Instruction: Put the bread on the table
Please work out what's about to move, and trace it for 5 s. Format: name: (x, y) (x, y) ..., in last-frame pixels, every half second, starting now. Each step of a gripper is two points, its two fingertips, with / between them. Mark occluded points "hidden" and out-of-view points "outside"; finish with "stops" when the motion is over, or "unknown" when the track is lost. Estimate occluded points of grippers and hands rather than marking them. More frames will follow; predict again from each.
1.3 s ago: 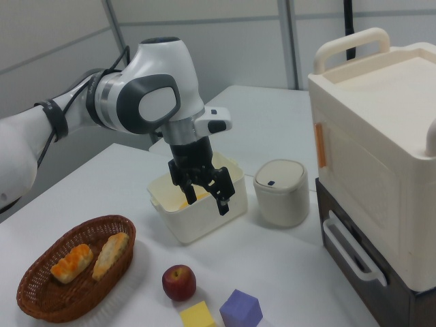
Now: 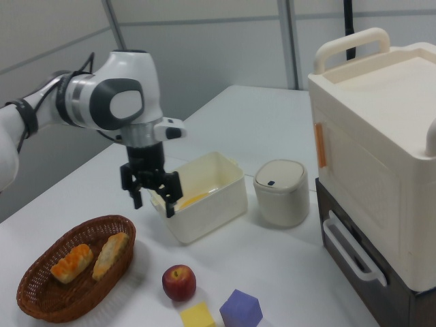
ridged golden bread roll: (72, 264) (72, 264) (72, 264) (72, 264) (72, 264) (72, 264) (87, 255) (106, 245) (125, 234) (170, 258) (216, 285)
gripper: (170, 216)/(141, 209) (129, 224)/(100, 219) (103, 233)/(76, 228) (88, 247)/(62, 241) (87, 254)/(63, 247) (89, 260)/(66, 253) (80, 263)/(74, 261) (88, 242)/(85, 241) (126, 228)/(123, 227) (171, 244)/(168, 243) (208, 256)/(190, 246)

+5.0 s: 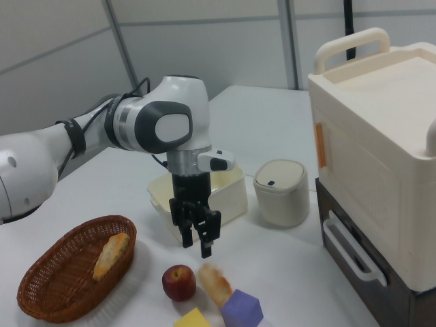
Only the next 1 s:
ridged golden bread roll: (215, 285) (234, 272) (253, 258)
gripper: (207, 256)/(190, 247) (223, 231)/(198, 219) (237, 213)/(206, 204)

